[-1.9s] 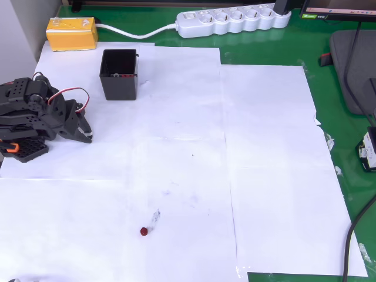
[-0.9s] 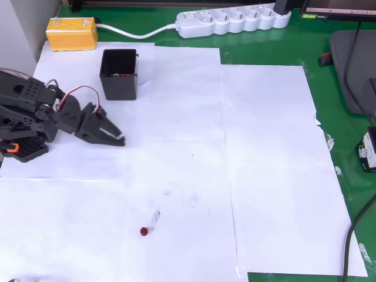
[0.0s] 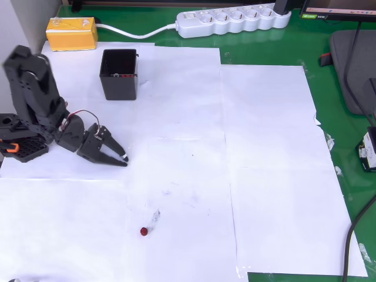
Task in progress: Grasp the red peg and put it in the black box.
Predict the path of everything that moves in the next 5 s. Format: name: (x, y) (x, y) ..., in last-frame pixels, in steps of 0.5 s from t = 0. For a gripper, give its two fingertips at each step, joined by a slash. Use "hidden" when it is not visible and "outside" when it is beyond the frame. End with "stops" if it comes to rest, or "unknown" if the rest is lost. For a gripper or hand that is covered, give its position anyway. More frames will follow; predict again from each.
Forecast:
red peg: (144, 231) (144, 231) (144, 231) (144, 231) (144, 231) (144, 231) (144, 231) (144, 231) (146, 229) (149, 226) (148, 225)
black robot gripper: (127, 165)/(128, 160) (128, 188)/(130, 183) (124, 202)/(137, 183) (124, 217)/(145, 189) (130, 231)/(152, 203) (137, 239)/(159, 210) (139, 241)/(162, 212) (142, 238)/(163, 209) (145, 235)/(159, 215) (147, 232)/(154, 221) (146, 230)/(152, 222)

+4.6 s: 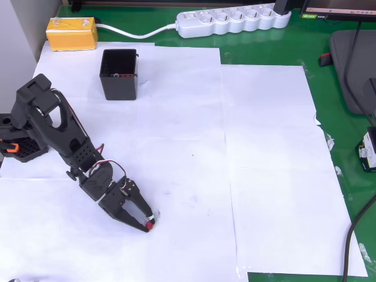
red peg: (149, 225) (147, 225) (143, 213) (139, 176) (127, 122) (122, 80) (120, 64) (122, 56) hidden hidden hidden
black robot gripper: (147, 231)/(153, 223) (145, 230)/(151, 222) (141, 218)/(147, 210) (136, 182)/(141, 173) (124, 128)/(128, 119) (119, 87)/(122, 78) (117, 70)/(119, 61) (119, 62)/(121, 53) (116, 68)/(118, 54) (114, 83)/(117, 73) (106, 115)/(107, 109)

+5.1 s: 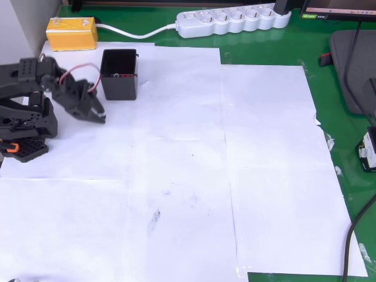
black robot gripper: (105, 122)/(105, 117) (104, 135)/(104, 130) (99, 138)/(99, 132) (93, 140)/(95, 134) (92, 141)/(92, 135) stops

